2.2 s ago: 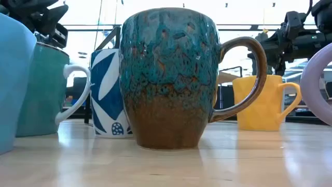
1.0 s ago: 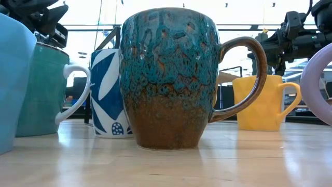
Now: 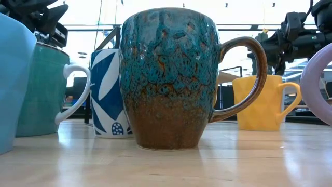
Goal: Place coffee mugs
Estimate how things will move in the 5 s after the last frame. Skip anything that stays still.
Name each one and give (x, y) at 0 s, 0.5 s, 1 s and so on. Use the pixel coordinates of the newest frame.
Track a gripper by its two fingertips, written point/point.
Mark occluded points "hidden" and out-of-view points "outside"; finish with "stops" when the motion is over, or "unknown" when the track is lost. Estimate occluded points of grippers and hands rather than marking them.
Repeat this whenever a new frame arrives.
yellow mug: (264, 103) (264, 103) (264, 103) (264, 103) (264, 103) (264, 103) (267, 100) (272, 96) (264, 77) (240, 45) (222, 52)
robot's left gripper: (66, 5)/outside outside (83, 15)/(81, 9) (88, 15)/(87, 10) (100, 13)/(99, 8) (105, 14)/(104, 9) (106, 17)/(106, 12) (106, 17)/(105, 12) (106, 17)/(105, 12) (106, 20)/(106, 15) (109, 14)/(108, 9)
robot's right gripper: (246, 50)/(246, 56) (247, 37)/(246, 44) (239, 40)/(239, 45) (236, 41)/(236, 45) (239, 40)/(237, 45) (265, 59)/(256, 64) (269, 87)/(261, 88) (270, 92)/(268, 92) (273, 60)/(271, 60) (236, 31)/(236, 32) (221, 43)/(221, 44)

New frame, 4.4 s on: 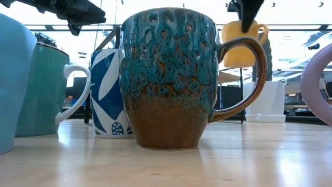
yellow mug: (243, 44) (225, 50) (211, 56) (209, 58) stops
robot's left gripper: (106, 19)/(104, 14) (109, 16)/(108, 11) (110, 18)/(109, 12) (115, 25)/(114, 19) stops
robot's right gripper: (243, 32)/(242, 33) (223, 41)/(223, 41) (217, 51)/(217, 51) (212, 48)/(211, 49) (227, 30)/(226, 32) (237, 52)/(236, 51) (221, 53)/(222, 54) (201, 56)/(202, 57) (192, 49)/(192, 49) (196, 36)/(196, 36) (216, 42)/(213, 41)

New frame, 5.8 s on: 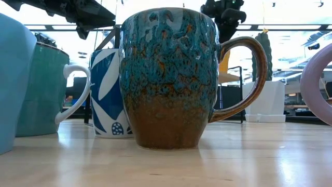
robot's left gripper: (115, 22)/(114, 17) (116, 16)/(116, 10) (117, 14)/(116, 8) (116, 14)/(116, 8) (116, 15)/(115, 9) (115, 18)/(114, 12) stops
robot's right gripper: (218, 51)/(218, 51) (215, 49)/(215, 50) (210, 49)/(211, 50) (204, 51)/(205, 53) (202, 41)/(203, 44) (219, 45)/(215, 47) (219, 49)/(218, 50) (219, 48)/(218, 49) (216, 49)/(214, 49) (212, 50)/(208, 50) (207, 50)/(204, 50)

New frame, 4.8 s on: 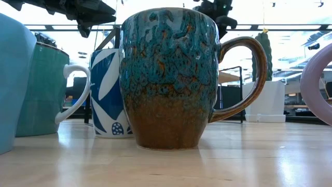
robot's right gripper: (208, 50)/(204, 49) (208, 51)/(205, 51) (206, 51)/(203, 50) (200, 49)/(199, 49) (203, 49)/(202, 48) (210, 51)/(207, 50) (205, 53)/(202, 52) (201, 47)/(199, 46) (195, 29)/(192, 30) (198, 22)/(192, 27) (197, 53)/(188, 56)

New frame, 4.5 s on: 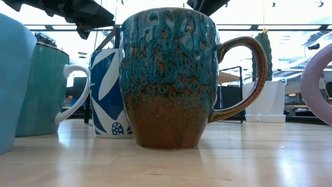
pale green mug with white handle: hidden hidden hidden (193, 103) (208, 96) (229, 67) (234, 52) (228, 52) (222, 55) (219, 57) (217, 58)
robot's right gripper: (198, 22)/(192, 27) (197, 53)/(188, 56) (201, 79)/(192, 79) (208, 89)/(206, 89) (227, 84)/(225, 85) (256, 54)/(254, 55) (242, 36)/(240, 37) (234, 46)/(233, 47) (230, 48)/(229, 48) (226, 52)/(225, 53) (227, 53)/(224, 53)

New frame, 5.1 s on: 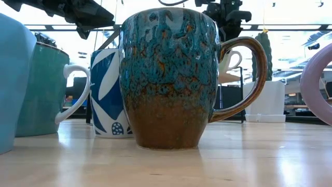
robot's right gripper: (227, 53)/(224, 54) (221, 43)/(219, 44) (228, 32)/(227, 35) (236, 44)/(236, 46) (233, 57)/(233, 59) (235, 57)/(235, 58) (232, 56)/(233, 57) (232, 56)/(234, 57) (230, 54)/(234, 57) (232, 46)/(236, 50) (226, 22)/(227, 29)

